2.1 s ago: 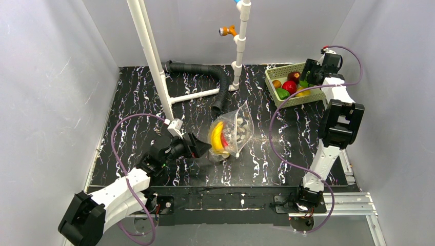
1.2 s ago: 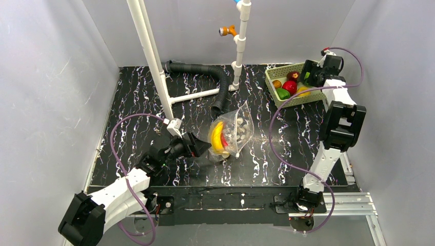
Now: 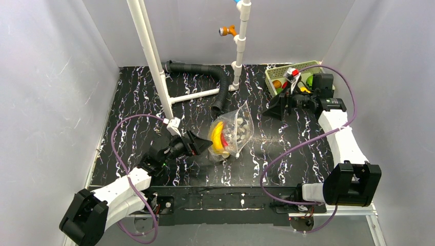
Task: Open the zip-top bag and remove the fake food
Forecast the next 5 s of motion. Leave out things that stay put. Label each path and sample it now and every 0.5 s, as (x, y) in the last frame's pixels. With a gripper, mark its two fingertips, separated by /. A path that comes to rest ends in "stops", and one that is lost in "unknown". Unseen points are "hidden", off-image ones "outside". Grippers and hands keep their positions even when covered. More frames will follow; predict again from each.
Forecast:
clear zip-top bag with white dots: (231, 133) (231, 133) (231, 133) (229, 135) (224, 137) (224, 139) (226, 140) (225, 140) (222, 136) (221, 129) (221, 129)
yellow toy banana bunch: (217, 137) (217, 137) (217, 137) (217, 137) (217, 137) (217, 137) (218, 137) (217, 138) (215, 134) (216, 128) (216, 127)
robot's left gripper: (202, 142)/(212, 143) (202, 142)/(212, 143) (202, 143)/(212, 143) (204, 145)/(214, 144) (210, 143)/(213, 143) (214, 145)/(215, 145) (216, 145)/(217, 145) (216, 146)/(216, 146) (213, 147)/(213, 147) (210, 146)/(211, 146) (203, 144)/(204, 144)
robot's right gripper: (262, 113)/(269, 101) (248, 128)/(252, 115) (242, 124)/(244, 121) (236, 130)/(238, 128) (229, 134)/(232, 132) (223, 138)/(226, 136) (218, 141)/(222, 139) (215, 143)/(221, 139) (214, 142)/(219, 140) (218, 133)/(222, 131) (219, 136)/(221, 134)

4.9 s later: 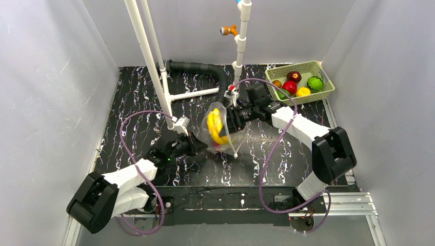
clear zip-top bag with white dots: (222, 128) (220, 129) (221, 128) (224, 127) (225, 128) (226, 128) (227, 129) (228, 128) (231, 126) (233, 125) (235, 124)
yellow toy banana bunch: (216, 127) (217, 128) (219, 128) (224, 127) (226, 128) (229, 127) (229, 128) (230, 128) (234, 125) stops
red toy chili pepper: (217, 141) (215, 141) (215, 139) (218, 135) (218, 138) (220, 138) (221, 139) (222, 140) (225, 138) stops
robot's left gripper: (207, 145)/(207, 145) (201, 144)/(201, 144) (199, 142)/(199, 142) (198, 142)/(198, 142) (215, 148)/(223, 156) (218, 153)/(227, 168) (224, 143)/(230, 152) (224, 144)/(224, 144) (216, 147)/(219, 152) (224, 139)/(236, 155) (233, 135)/(239, 143)
robot's right gripper: (219, 134)/(221, 133) (221, 137)/(222, 135) (224, 136)/(225, 135) (228, 135)/(229, 133) (227, 134)/(229, 134) (229, 131)/(231, 131) (229, 131)/(231, 132) (229, 130)/(231, 131) (236, 123)/(238, 126) stops

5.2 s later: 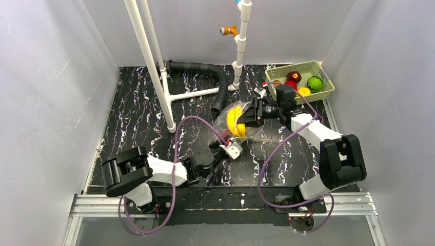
clear zip-top bag with white dots: (236, 124) (242, 125) (246, 127) (249, 128) (247, 127) (242, 126) (239, 125) (237, 123) (236, 123) (235, 125) (239, 131)
yellow toy banana bunch: (236, 122) (241, 122) (245, 122) (247, 124) (249, 123) (250, 122) (249, 124) (250, 124) (251, 123) (255, 117) (271, 105)
red toy chili pepper: (228, 137) (233, 137) (238, 138) (243, 138) (244, 137) (242, 134) (239, 133) (237, 133) (236, 132) (236, 133) (235, 136)
robot's left gripper: (229, 135)/(229, 135) (231, 138)/(231, 138) (238, 143)/(238, 143) (240, 145)/(240, 145) (238, 148)/(238, 148) (234, 145)/(234, 145) (229, 146)/(229, 146) (224, 143)/(224, 143) (222, 144)/(222, 144) (223, 144)/(223, 145) (218, 141)/(226, 151)
robot's right gripper: (236, 121)/(238, 124) (243, 115)/(244, 119) (244, 116)/(246, 121) (248, 116)/(249, 122) (250, 112)/(251, 119) (251, 112)/(251, 119) (249, 118)/(250, 123) (251, 120)/(252, 125) (253, 124)/(253, 127) (258, 121)/(259, 121) (276, 106)/(280, 106)

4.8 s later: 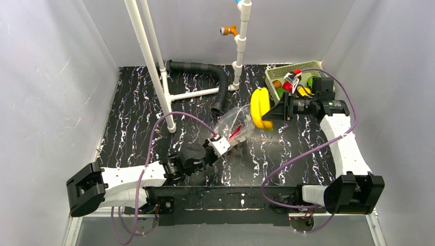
clear zip-top bag with white dots: (235, 126) (247, 138) (253, 147) (254, 149) (254, 148) (254, 148) (254, 148) (252, 147) (249, 146) (244, 148) (240, 149)
yellow toy banana bunch: (261, 109) (289, 97) (303, 81) (305, 77) stops
red toy chili pepper: (235, 133) (234, 140) (238, 144) (240, 144) (240, 144) (240, 144) (240, 144) (239, 144) (237, 146) (235, 148) (235, 150)
robot's left gripper: (222, 144)/(223, 147) (216, 140)/(226, 153) (213, 140)/(227, 156) (212, 140)/(226, 154) (212, 143)/(226, 156) (211, 143)/(225, 152) (214, 140)/(227, 147) (226, 136)/(237, 139) (228, 145)/(228, 145) (223, 150)/(223, 150) (227, 152)/(227, 152)
robot's right gripper: (262, 117)/(264, 116) (285, 101)/(289, 101) (300, 81)/(306, 83) (301, 71)/(307, 74) (300, 73)/(317, 78) (288, 90)/(303, 89) (276, 120)/(287, 110) (274, 143)/(282, 127) (274, 160)/(277, 141) (263, 161)/(263, 149) (255, 157)/(255, 149)

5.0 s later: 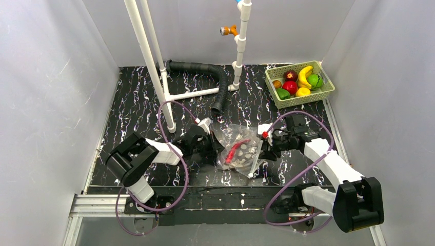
clear zip-top bag with white dots: (240, 149) (240, 149) (239, 149) (239, 148) (238, 148) (237, 148) (238, 146) (239, 145) (236, 146) (233, 147) (229, 147)
robot's left gripper: (226, 150)/(226, 150) (228, 154)/(228, 154) (232, 154)/(232, 154) (232, 154)/(232, 154) (226, 153)/(226, 153) (225, 153)/(225, 153) (227, 154)/(227, 154) (228, 154)/(228, 154) (222, 152)/(222, 152) (219, 152)/(219, 152) (212, 149)/(212, 149)
robot's right gripper: (258, 158)/(258, 149) (246, 157)/(245, 149) (241, 148)/(239, 138) (241, 151)/(238, 141) (239, 144)/(239, 143) (242, 148)/(241, 145) (239, 150)/(235, 141) (236, 152)/(232, 143) (237, 149)/(235, 147) (240, 150)/(239, 148) (243, 150)/(242, 148)

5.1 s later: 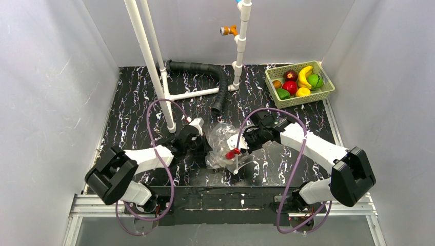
clear zip-top bag with white dots: (228, 147) (223, 146) (220, 146) (218, 145) (217, 145) (218, 146) (220, 146) stops
red toy chili pepper: (234, 153) (235, 149) (238, 149) (243, 150) (252, 148) (262, 140) (271, 125) (282, 100) (287, 82) stops
robot's left gripper: (213, 150)/(213, 150) (203, 146)/(203, 146) (198, 145)/(198, 145) (196, 143)/(196, 143) (195, 143)/(195, 143) (196, 143)/(196, 143) (193, 145)/(200, 144) (190, 144)/(203, 143) stops
robot's right gripper: (243, 150)/(242, 147) (245, 147)/(244, 144) (249, 147)/(248, 145) (253, 151)/(252, 149) (261, 151)/(261, 148) (268, 144)/(268, 142) (276, 126)/(277, 124) (287, 101)/(288, 100) (287, 87)/(289, 87) stops

